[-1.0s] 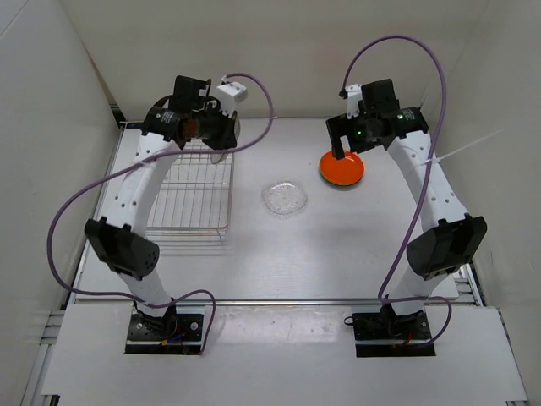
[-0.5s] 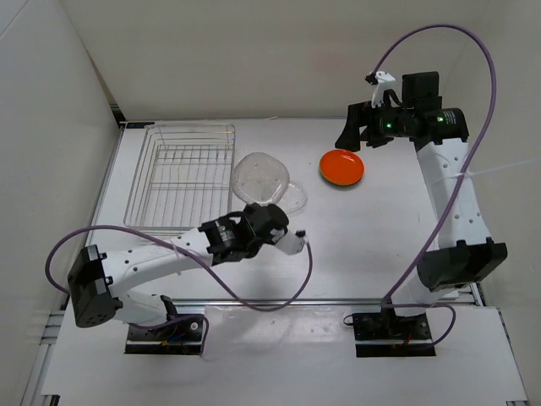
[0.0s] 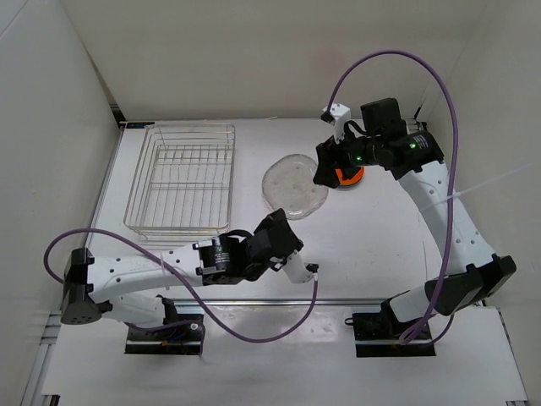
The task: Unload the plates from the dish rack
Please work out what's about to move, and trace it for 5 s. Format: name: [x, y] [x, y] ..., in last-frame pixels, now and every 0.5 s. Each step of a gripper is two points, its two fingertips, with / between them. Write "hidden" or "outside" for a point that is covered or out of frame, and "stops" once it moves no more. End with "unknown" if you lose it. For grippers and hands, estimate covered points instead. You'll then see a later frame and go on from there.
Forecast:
smoky translucent plate: [295, 186] [301, 194] [303, 195] [303, 177] [290, 182] [285, 187] [283, 189] [283, 189] stops
robot's left gripper: [283, 212]/[283, 212] [287, 219]/[287, 219] [291, 218]/[290, 218] [274, 202]/[256, 226] [182, 124]/[204, 151] [171, 121]/[202, 142] [178, 125]/[208, 147] [180, 126]/[210, 148] [183, 129]/[211, 152] [178, 136]/[206, 156] [138, 141]/[169, 147]
robot's right gripper: [313, 180]/[328, 167] [320, 178]/[325, 173] [320, 178]/[320, 178] [323, 164]/[323, 164] [307, 171]/[307, 171] [300, 177]/[300, 177] [299, 181]/[299, 181] [299, 180]/[299, 180] [296, 180]/[302, 179] [300, 160]/[324, 153] [402, 153]/[434, 156]

